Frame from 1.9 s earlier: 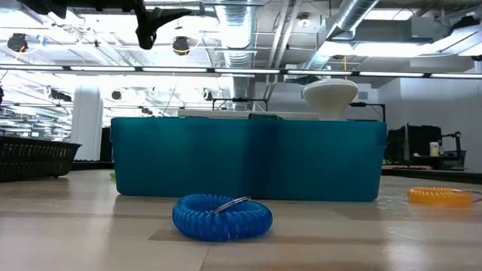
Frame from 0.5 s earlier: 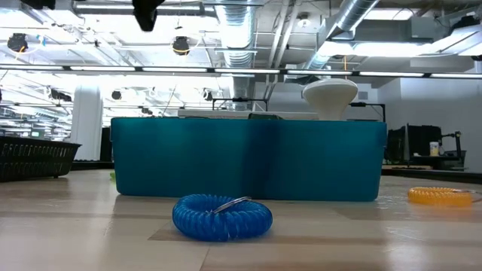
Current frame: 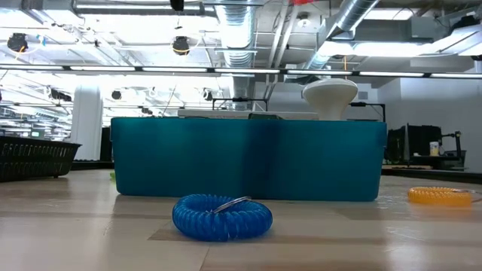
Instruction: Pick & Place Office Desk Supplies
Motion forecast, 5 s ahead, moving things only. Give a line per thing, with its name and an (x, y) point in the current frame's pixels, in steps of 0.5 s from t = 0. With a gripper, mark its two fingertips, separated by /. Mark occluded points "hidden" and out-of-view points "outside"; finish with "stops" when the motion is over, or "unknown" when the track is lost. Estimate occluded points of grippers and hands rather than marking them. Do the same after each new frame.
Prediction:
red coil keychain: (300, 1) hidden hidden hidden hidden hidden (131, 78) (11, 104) (0, 119) hidden hidden
robot's left gripper: outside outside outside outside outside outside (134, 73)/(134, 73) outside outside outside outside/(3, 111)
robot's right gripper: outside outside outside outside outside (272, 5)/(275, 7) (346, 44)/(348, 45) (432, 40)/(433, 41) (459, 30)/(459, 33) stops

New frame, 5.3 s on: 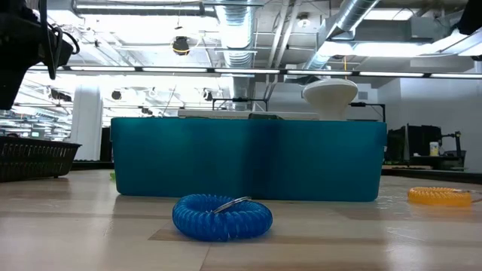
orange coil keychain: (440, 196) (440, 196) (440, 196) (440, 196) (438, 188) (431, 148) (425, 115) hidden hidden hidden hidden
robot's left gripper: outside/(3, 110) outside/(7, 108) (2, 113)/(18, 105) (9, 113)/(25, 105) (11, 113)/(27, 104) (14, 112)/(29, 103) (18, 105)/(30, 88) (57, 34)/outside (64, 30)/outside outside outside
robot's right gripper: (462, 31)/(463, 34) (480, 82)/outside (419, 130)/(445, 142) (433, 159)/(454, 166) (433, 189)/(452, 193) (439, 198)/(442, 198) (439, 84)/(440, 84) outside outside outside outside

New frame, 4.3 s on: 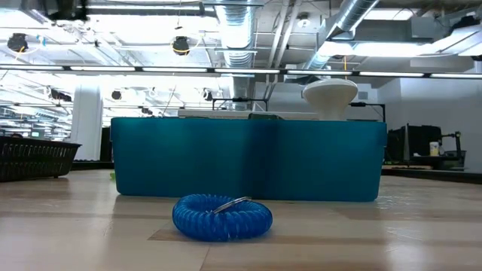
robot's left gripper: outside (249, 11)/outside outside outside outside outside outside outside outside outside (308, 19)/(308, 19)

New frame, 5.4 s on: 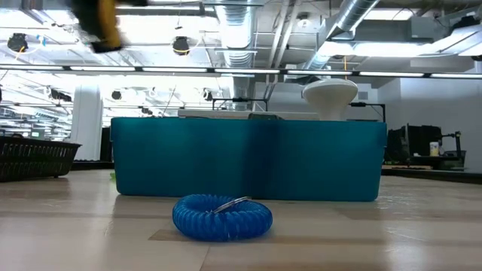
orange coil keychain: (108, 20) (11, 69) (11, 76) (11, 142) (11, 169) stops
robot's left gripper: (105, 44)/(105, 44) outside outside outside outside/(1, 87) (86, 61)/(89, 39) (155, 84)/(163, 79) (130, 134)/(137, 132) (137, 148)/(133, 147) (140, 161)/(134, 160) (146, 161)/(142, 161)

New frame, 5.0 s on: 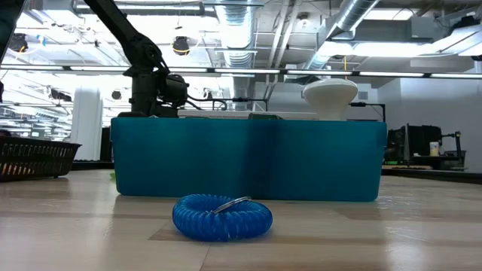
purple coil keychain: hidden hidden hidden hidden hidden (50, 86) (24, 119) (28, 130) (30, 130) hidden hidden
robot's left gripper: (146, 161)/(142, 161) (140, 169)/(137, 169) (142, 169)/(140, 169) (140, 161)/(140, 161) (87, 113)/(87, 113) (66, 72)/(66, 72) (50, 118)/(50, 118) (49, 121)/(49, 121) (46, 122)/(48, 120) (50, 122)/(56, 117) (82, 123)/(74, 113)

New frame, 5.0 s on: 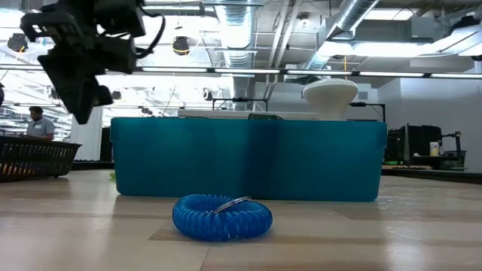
green coil keychain: (125, 177) (125, 177) (124, 177) (118, 176) (111, 172) (90, 139) (35, 114) (3, 126) (3, 127) hidden hidden
robot's left gripper: (82, 123)/(74, 113) (131, 140)/(117, 137) (138, 162)/(124, 161) (128, 175)/(117, 176) (137, 169)/(137, 169) (121, 125)/(121, 125) (62, 107)/(62, 107) (29, 126)/(29, 126) (33, 127)/(33, 126) (42, 123)/(43, 120) (51, 36)/(38, 15)

